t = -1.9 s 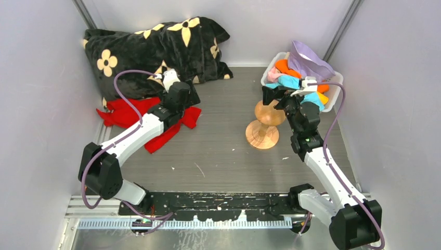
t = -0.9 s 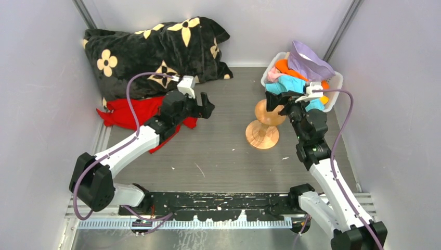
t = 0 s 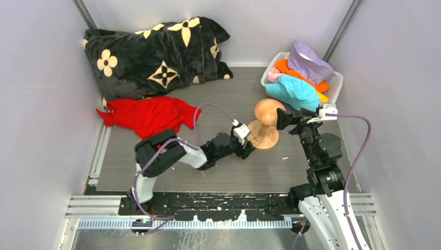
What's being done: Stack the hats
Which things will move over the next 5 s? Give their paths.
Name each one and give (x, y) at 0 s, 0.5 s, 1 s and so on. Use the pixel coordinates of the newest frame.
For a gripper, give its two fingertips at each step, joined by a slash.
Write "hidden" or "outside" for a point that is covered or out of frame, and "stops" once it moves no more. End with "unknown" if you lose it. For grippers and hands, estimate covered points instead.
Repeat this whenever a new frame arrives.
wooden hat stand: (265, 125) (265, 125) (265, 125) (262, 123) (244, 111) (225, 100) (216, 94) stops
robot's left gripper: (247, 137)/(255, 147) (260, 129)/(268, 137) (264, 124)/(270, 130) (265, 122)/(270, 126) (250, 113)/(255, 117) (219, 96)/(225, 98) (211, 94)/(220, 95) (203, 101)/(217, 102) (201, 101)/(217, 102) (195, 103)/(211, 105) (195, 105)/(211, 106)
robot's right gripper: (278, 108)/(301, 108) (281, 103)/(304, 104) (282, 102)/(304, 104) (282, 102)/(305, 104) (280, 103)/(303, 104) (279, 103)/(302, 103) (276, 102)/(298, 103) (273, 100)/(294, 102) (274, 73)/(295, 78) (281, 80)/(301, 85) (280, 85)/(295, 89)

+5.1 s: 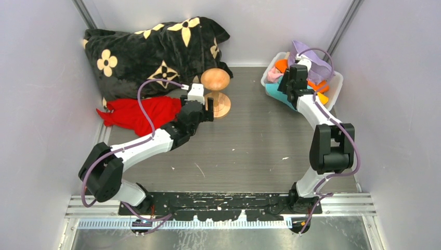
turquoise bucket hat: (289, 93) (269, 76) (248, 54) (223, 65) (213, 73) (214, 83) (215, 88) stops
robot's left gripper: (195, 105)/(211, 107) (195, 104)/(211, 106) (173, 96)/(191, 96) (161, 99)/(180, 98) (161, 99)/(180, 99) (163, 100)/(181, 99) (169, 101)/(187, 101) (187, 104)/(203, 106) (190, 98)/(204, 100) (194, 101)/(196, 101) (187, 114)/(191, 114)
robot's right gripper: (283, 86)/(291, 89) (290, 66)/(291, 66) (253, 40)/(254, 40) (223, 52)/(224, 51) (210, 69)/(211, 69) (209, 79)/(222, 74) (214, 78)/(234, 72) (227, 83)/(247, 78) (230, 87)/(250, 82) stops

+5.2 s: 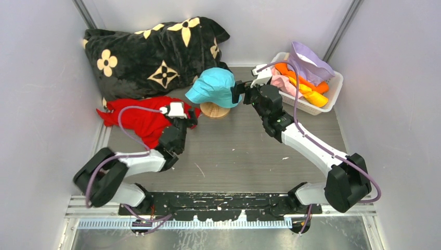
robot's left gripper: (178, 105)/(193, 105) (181, 92)/(200, 95) (186, 93)/(196, 95) (190, 97)/(191, 97) (171, 96)/(184, 96) (171, 92)/(190, 92) (174, 88)/(193, 88) (177, 94)/(195, 94) (169, 97)/(188, 95) (163, 96)/(185, 94) (169, 102)/(189, 101)
robot's right gripper: (232, 88)/(253, 83) (232, 88)/(253, 84) (234, 90)/(254, 86) (234, 90)/(254, 86) (235, 91)/(255, 87) (236, 90)/(257, 86) (237, 90)/(257, 86) (236, 90)/(257, 87) (242, 89)/(263, 87) (280, 69)/(302, 75) (293, 57)/(315, 62)

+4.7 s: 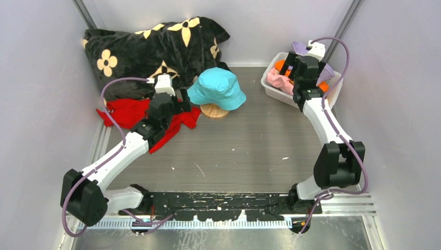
lavender bucket hat: (309, 63) (311, 65) (311, 65) (311, 64) (284, 42) (232, 35) (204, 51) (198, 68) (203, 74) (210, 78) (212, 86)
robot's left gripper: (167, 99)/(188, 97) (169, 102)/(190, 101) (168, 102)/(189, 100) (167, 102)/(188, 100) (161, 101)/(182, 98) (155, 103)/(176, 100) (150, 106)/(172, 102) (147, 107)/(169, 104) (148, 108)/(170, 105) (151, 109)/(173, 106) (156, 108)/(178, 105)
robot's right gripper: (288, 65)/(308, 72) (294, 53)/(315, 56) (293, 57)/(313, 59) (302, 59)/(302, 59) (298, 10)/(298, 10) (245, 10)/(246, 10) (198, 25)/(198, 25) (192, 52)/(192, 52) (219, 52)/(219, 52) (234, 58)/(235, 58) (230, 71)/(230, 71)

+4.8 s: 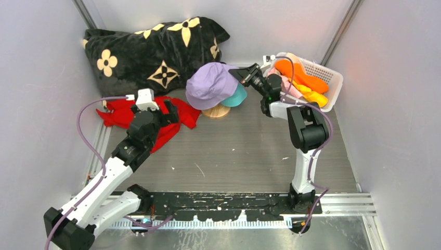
robot's left gripper: (154, 109)/(176, 106) (162, 103)/(183, 101) (172, 98)/(192, 97) (180, 93)/(198, 93) (181, 100)/(191, 99) (165, 108)/(181, 105) (159, 104)/(176, 100) (175, 87)/(192, 85) (178, 87)/(195, 85) (171, 95)/(188, 92) (159, 96)/(176, 91)
robot's right gripper: (230, 70)/(230, 70) (235, 73)/(235, 73) (236, 80)/(236, 80) (236, 86)/(236, 86) (236, 89)/(236, 89) (235, 91)/(239, 93) (240, 82)/(254, 85) (234, 78)/(250, 77) (220, 76)/(237, 73) (225, 75)/(243, 73) (263, 56)/(285, 59)

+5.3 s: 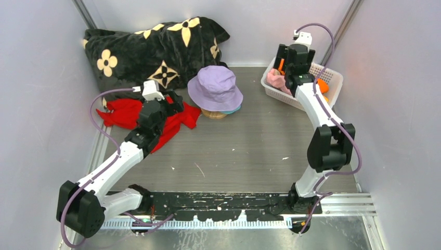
orange bucket hat: (301, 76) (301, 76) (299, 71) (273, 49) (248, 52) (231, 65) (216, 80) (214, 78) (215, 81) stops
robot's left gripper: (163, 100)/(180, 96) (166, 103)/(183, 99) (167, 104)/(184, 100) (165, 101)/(181, 97) (165, 99)/(183, 96) (165, 98)/(182, 95) (162, 99)/(179, 97) (161, 100)/(179, 98) (162, 101)/(180, 99) (168, 99)/(185, 97) (170, 89)/(179, 82)
robot's right gripper: (281, 61)/(301, 64) (284, 73)/(301, 76) (295, 74)/(295, 74) (286, 39)/(287, 39) (258, 43)/(259, 43) (240, 52)/(241, 52) (219, 67)/(220, 66) (210, 59)/(210, 59) (196, 66)/(209, 58) (209, 60)/(228, 50) (245, 76)/(261, 75)

